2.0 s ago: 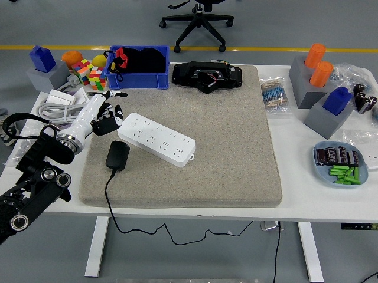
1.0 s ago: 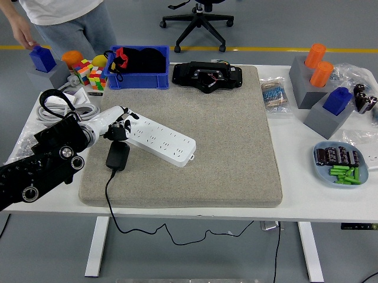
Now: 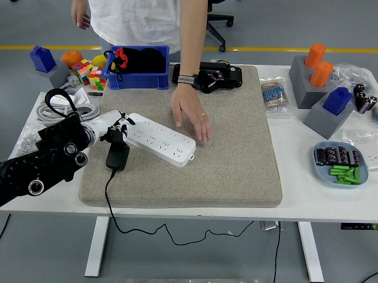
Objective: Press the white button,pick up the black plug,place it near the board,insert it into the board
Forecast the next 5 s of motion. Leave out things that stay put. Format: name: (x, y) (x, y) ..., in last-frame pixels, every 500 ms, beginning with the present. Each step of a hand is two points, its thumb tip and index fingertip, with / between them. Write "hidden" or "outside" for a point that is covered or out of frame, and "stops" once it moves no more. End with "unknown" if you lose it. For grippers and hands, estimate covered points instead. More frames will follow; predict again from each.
black and white robot hand: (124, 126)/(134, 124) (124, 126)/(135, 124) (125, 104)/(137, 101) (133, 103)/(135, 90) (140, 128)/(123, 105) (142, 150)/(117, 123) (142, 159)/(117, 131) (136, 164)/(114, 133) (124, 167)/(112, 137) (121, 165)/(112, 143) (118, 164)/(109, 144)
human hand on the left: (89, 18)/(87, 27) (104, 17)/(103, 27) (114, 25)/(112, 35) (114, 36)/(112, 43) (115, 42)/(111, 46) (115, 43)/(111, 47) stops

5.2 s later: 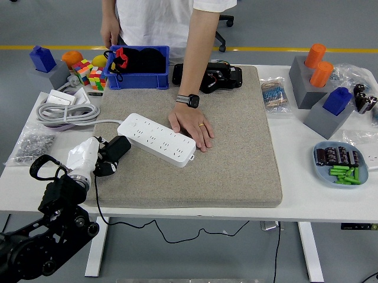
black plug: (115, 150) (113, 145) (117, 139) (125, 135) (131, 132) (131, 131) (133, 131) (134, 131) (131, 130) stops
black and white robot hand: (116, 164)/(108, 144) (116, 159)/(105, 143) (122, 152)/(108, 140) (132, 148)/(116, 139) (139, 143)/(122, 138) (140, 142)/(122, 137) (141, 142)/(123, 136) (142, 142)/(124, 135) (138, 141)/(121, 134) (135, 135)/(118, 134) (136, 123)/(118, 133)

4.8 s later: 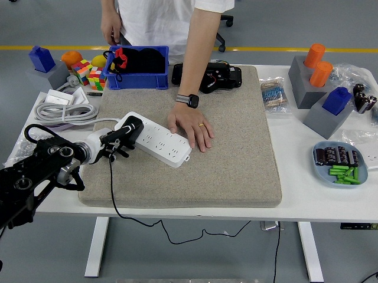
black and white robot hand: (137, 124)/(118, 134) (134, 122)/(118, 131) (134, 116)/(118, 126) (129, 109)/(119, 128) (131, 100)/(120, 108) (139, 97)/(127, 87) (146, 123)/(139, 104) (145, 131)/(137, 114) (144, 136)/(127, 118) (143, 137)/(125, 119) (144, 134)/(126, 117)

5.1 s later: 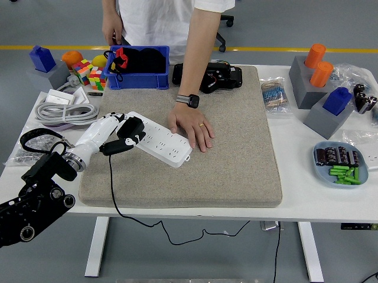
black and white robot hand: (145, 133)/(126, 117) (147, 132)/(127, 117) (146, 126)/(130, 112) (133, 90)/(126, 79) (94, 58)/(85, 51) (53, 50)/(42, 42) (37, 52)/(20, 41) (33, 55)/(17, 45) (33, 59)/(17, 50) (31, 60)/(16, 52) (30, 63)/(16, 55)
human hand on the left: (119, 43)/(113, 47) (119, 42)/(114, 46) (116, 33)/(115, 38) (105, 7)/(103, 13) outside outside outside outside outside outside outside
human hand on the right: (174, 132)/(193, 147) (174, 132)/(193, 147) (173, 125)/(192, 139) (166, 75)/(183, 84) (155, 14)/(164, 15) outside outside outside outside outside outside

